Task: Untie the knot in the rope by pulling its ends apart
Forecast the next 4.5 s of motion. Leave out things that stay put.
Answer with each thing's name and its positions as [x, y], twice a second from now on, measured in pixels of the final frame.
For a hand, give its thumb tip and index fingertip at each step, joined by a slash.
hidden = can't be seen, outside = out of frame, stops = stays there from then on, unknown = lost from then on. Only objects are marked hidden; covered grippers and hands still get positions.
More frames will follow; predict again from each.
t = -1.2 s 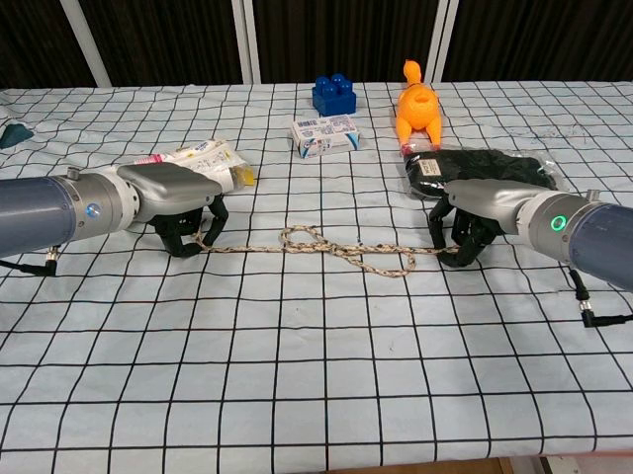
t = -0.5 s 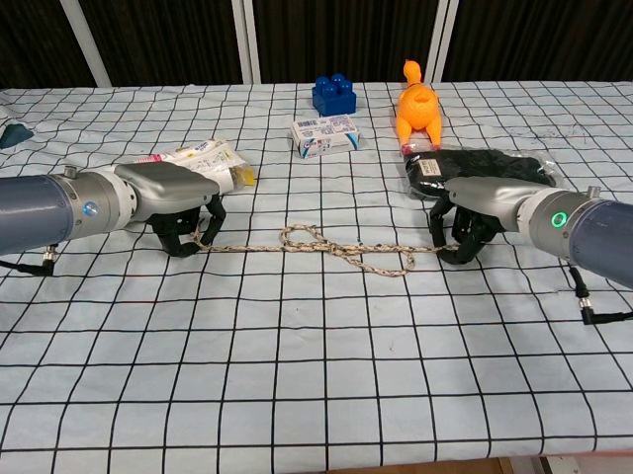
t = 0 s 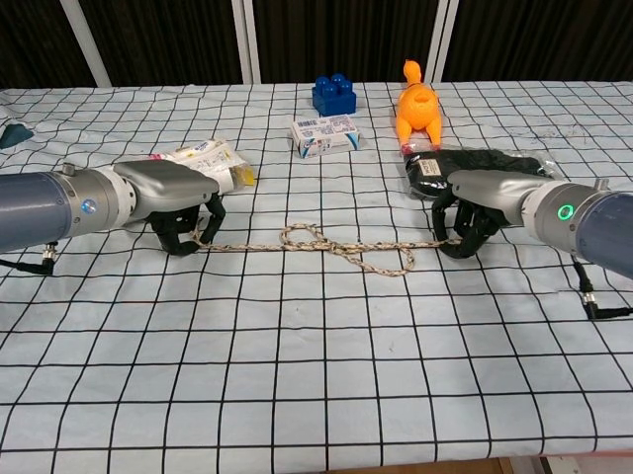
beige braided rope: [332, 248] [351, 203] [353, 158] [348, 170] [341, 215] [345, 229] [353, 254] [344, 254] stops
left robot hand: [204, 240]/[196, 245] [190, 183]/[183, 188] [112, 120]/[104, 127] [51, 113]/[43, 119] [39, 166]/[31, 172] [55, 211]/[48, 218] [82, 241]/[73, 250] [102, 194]/[63, 255] outside outside
right robot hand: [441, 239]/[444, 248] [491, 190]/[497, 199] outside outside outside outside outside outside outside outside

